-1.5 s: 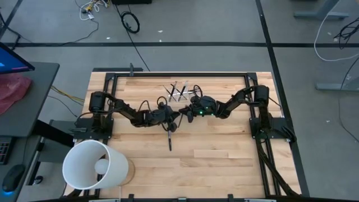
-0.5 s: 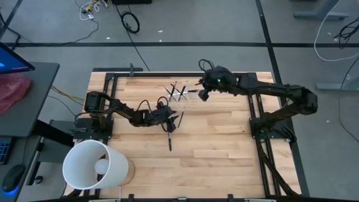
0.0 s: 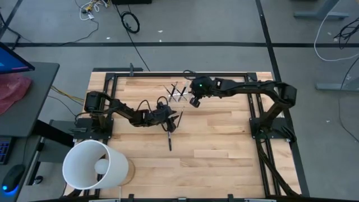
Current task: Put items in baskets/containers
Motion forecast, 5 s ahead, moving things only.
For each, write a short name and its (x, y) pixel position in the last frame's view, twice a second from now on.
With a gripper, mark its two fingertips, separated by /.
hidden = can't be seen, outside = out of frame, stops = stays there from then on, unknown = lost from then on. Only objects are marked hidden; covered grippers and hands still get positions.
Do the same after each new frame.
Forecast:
thin black makeup brush: (181, 118) (181, 118) (181, 118) (182, 118) (182, 117) (184, 119) (188, 123) (190, 123) (190, 124) (190, 123) (191, 118)
robot's left gripper: (177, 112)/(179, 116) (177, 115)/(180, 118) (179, 114)/(182, 117) (179, 113)/(182, 116) (180, 117)/(180, 117) (187, 124)/(187, 124) (189, 125)/(189, 126) (190, 124)/(191, 124) (190, 124)/(190, 125) (190, 125)/(190, 126) (188, 119)/(190, 124)
robot's right gripper: (191, 91)/(192, 91) (188, 93)/(190, 89) (185, 105)/(186, 100) (195, 111)/(196, 107) (187, 126)/(187, 122) (192, 123)/(193, 117) (192, 126)/(192, 119) (192, 126)/(192, 122) (192, 126)/(191, 123) (191, 125)/(191, 125) (194, 121)/(193, 120)

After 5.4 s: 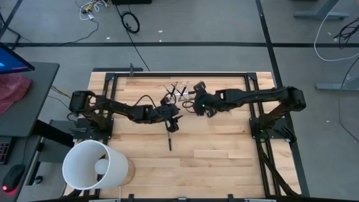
thin black makeup brush: (194, 104) (190, 93) (190, 94) (190, 94) hidden (194, 91) stops
black and silver makeup brush: (169, 139) (169, 139) (169, 139) (169, 139) (169, 139) (169, 139) (169, 138) hidden hidden (178, 80) (178, 84)
robot's left gripper: (180, 110)/(183, 116) (175, 116)/(177, 121) (175, 116)/(177, 122) (175, 116)/(177, 122) (174, 123)/(177, 127) (166, 131)/(170, 135) (167, 130)/(171, 133) (167, 128)/(170, 130) (169, 115)/(169, 116) (180, 87)/(180, 87) (183, 80)/(183, 80)
robot's right gripper: (198, 99)/(197, 98) (198, 82)/(198, 82) (200, 85)/(200, 85) (198, 87)/(196, 86) (196, 90)/(193, 87) (188, 112)/(187, 107) (181, 133)/(180, 128) (187, 134)/(187, 130) stops

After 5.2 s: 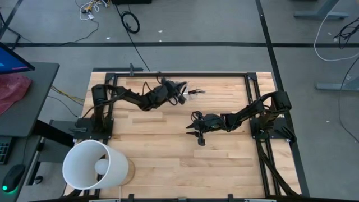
black and silver makeup brush: (179, 86) (177, 88) (175, 91) stops
robot's left gripper: (184, 83)/(184, 83) (180, 84)/(182, 86) (174, 83)/(178, 87) (156, 101)/(158, 106) (145, 112)/(146, 117) stops
robot's right gripper: (186, 133)/(186, 129) (186, 133)/(186, 129) (188, 132)/(188, 127) (214, 113)/(214, 108) (224, 117)/(224, 111) (225, 120)/(224, 114) (224, 123)/(223, 118) stops

